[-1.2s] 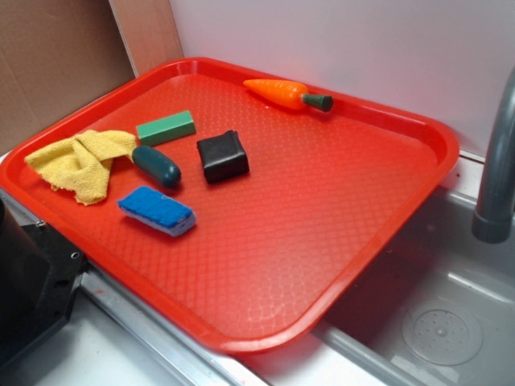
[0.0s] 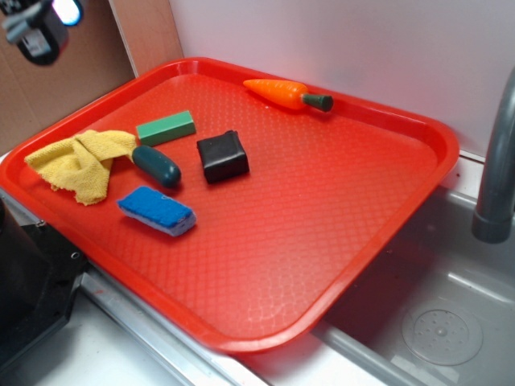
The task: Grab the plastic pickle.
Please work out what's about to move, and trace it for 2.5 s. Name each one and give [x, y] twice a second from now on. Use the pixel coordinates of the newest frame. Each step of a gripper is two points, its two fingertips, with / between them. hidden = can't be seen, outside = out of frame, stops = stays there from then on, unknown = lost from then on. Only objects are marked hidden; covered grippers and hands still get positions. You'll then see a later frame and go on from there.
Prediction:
dark green plastic pickle: [156, 166] [156, 166] [156, 166] [157, 166] [157, 166] [149, 121]
robot's right gripper: [79, 20]/[67, 49] [129, 71]/[96, 110] [159, 127]/[124, 163] [177, 155]/[141, 191] [170, 162]/[147, 185] [144, 118]/[139, 142]

